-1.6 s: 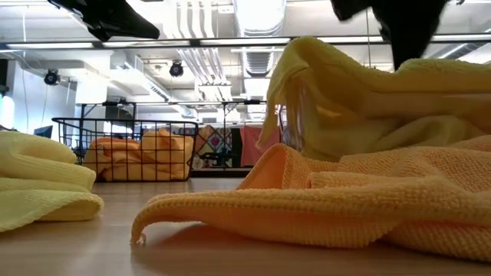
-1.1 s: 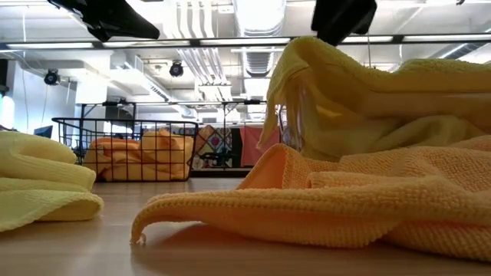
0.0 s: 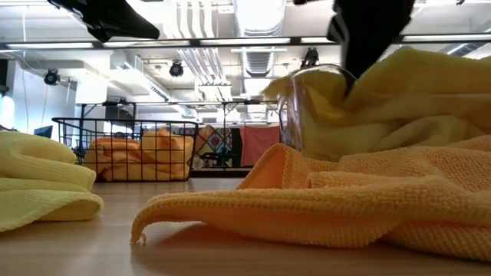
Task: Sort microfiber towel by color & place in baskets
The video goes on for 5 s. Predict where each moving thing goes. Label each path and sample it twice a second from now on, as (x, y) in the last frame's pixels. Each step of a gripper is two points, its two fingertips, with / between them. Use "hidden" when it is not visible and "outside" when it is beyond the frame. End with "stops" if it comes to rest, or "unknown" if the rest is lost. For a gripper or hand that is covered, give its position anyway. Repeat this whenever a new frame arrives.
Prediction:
yellow microfiber towel: (395, 98) (400, 105) (405, 112) (410, 119) stops
yellow microfiber towel: (35, 163) (35, 163) (35, 163) (35, 163) (35, 163) (35, 163) (33, 164) (31, 165) (69, 126) (105, 96) (132, 98)
robot's left gripper: (157, 34)/(157, 33) (157, 34)/(157, 33) (157, 34)/(157, 33) (158, 25)/(158, 25) (117, 48)/(109, 42) (61, 105)/(29, 101) outside outside (38, 66)/(38, 66) outside outside
robot's right gripper: (343, 93)/(343, 93) (371, 139)/(371, 139) (374, 156)/(374, 156) (375, 116)/(368, 113) (373, 63)/(362, 68) (372, 7)/(361, 24) (372, 8)/(361, 23) (369, 7)/(356, 22) outside/(322, 3) outside outside

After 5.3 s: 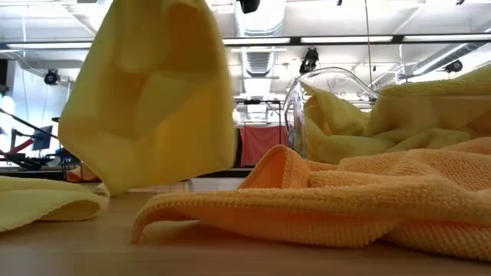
yellow microfiber towel: (150, 100) (134, 83) (236, 60) (320, 62) (403, 65) (400, 78) (397, 92) (395, 99) stops
robot's left gripper: outside outside outside (142, 36)/(127, 25) (146, 55)/(133, 51) (152, 57)/(128, 51) (161, 18)/outside (162, 31)/(149, 12) (163, 38)/(153, 19) stops
robot's right gripper: outside outside outside outside outside (345, 14)/(345, 14) (312, 61)/(312, 61) (331, 111)/(331, 111) (333, 99)/(333, 105) (348, 51)/(345, 62) (341, 67)/(340, 69)

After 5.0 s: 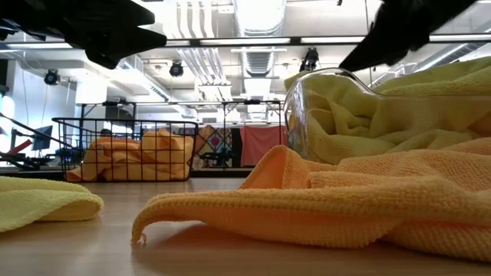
yellow microfiber towel: (414, 121) (414, 121) (414, 121) (414, 121) (418, 129) (420, 133) (420, 127) stops
yellow microfiber towel: (395, 97) (387, 104) (387, 106) (387, 103) (392, 121) (394, 131) (387, 120) stops
robot's left gripper: (163, 38)/(153, 19) (163, 39)/(153, 20) (163, 39)/(153, 20) (163, 40)/(153, 21) (163, 40)/(153, 21) (163, 39)/(153, 21) (162, 37)/(151, 18) (120, 76)/(98, 62) (98, 94)/(65, 80) (180, 116)/(149, 122) (256, 155)/(230, 156)
robot's right gripper: (341, 67)/(340, 69) (353, 107)/(353, 107) (353, 120)/(353, 120) (336, 74)/(336, 74) (337, 131)/(337, 131) (344, 159)/(344, 159) (342, 112)/(342, 112) (347, 49)/(347, 50) outside outside outside

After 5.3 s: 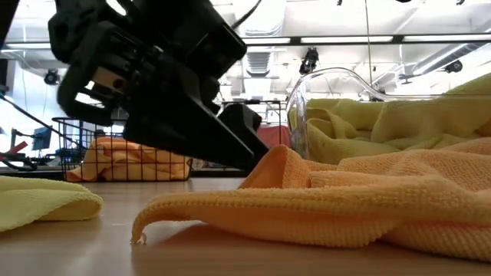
orange microfiber towel: (353, 199) (352, 199) (277, 163) (163, 100) (161, 75) (159, 64) (164, 87) (167, 91) (155, 115) (154, 132) (153, 136)
robot's left gripper: (276, 166)/(246, 159) (270, 178)/(264, 176) (214, 46)/(214, 46) outside outside outside (174, 15)/(174, 15) (164, 6)/(164, 6) (166, 58)/(166, 58) (150, 109)/(150, 109) (128, 138)/(129, 139)

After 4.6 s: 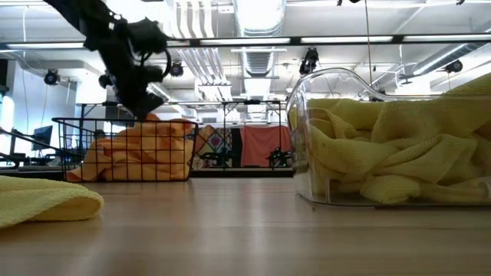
yellow microfiber towel: (42, 200) (42, 200) (42, 200) (42, 200) (42, 200) (42, 200) (44, 197) (58, 159) (132, 111) (160, 119) (151, 105)
robot's left gripper: (144, 118)/(144, 118) (126, 138)/(128, 139) (131, 116)/(142, 122) (150, 88)/(154, 84) (50, 51)/outside outside outside outside (101, 22)/(101, 22) (143, 29)/(143, 29) (156, 10)/(156, 10)
robot's right gripper: outside outside outside (326, 33)/(326, 33) (304, 15)/(304, 15) (305, 15)/(305, 15) (305, 15)/(305, 15) (298, 6)/(298, 6) outside (181, 4)/(200, 27) (164, 36)/(184, 51)

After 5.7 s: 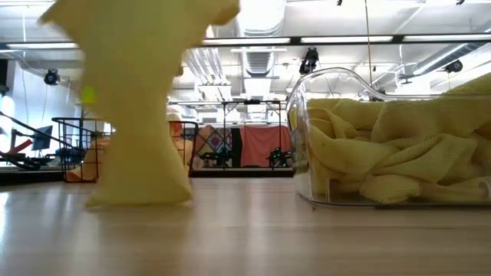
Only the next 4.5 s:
yellow microfiber towel: (138, 86) (285, 54) (345, 63) (340, 69) (342, 33) (388, 26) (405, 55) (399, 54) (406, 64) (409, 71)
robot's left gripper: outside outside outside outside outside outside outside (163, 1)/outside (161, 5)/outside (160, 5)/outside
robot's right gripper: outside outside outside outside outside outside outside outside (426, 46)/(426, 46) (411, 49)/(411, 49)

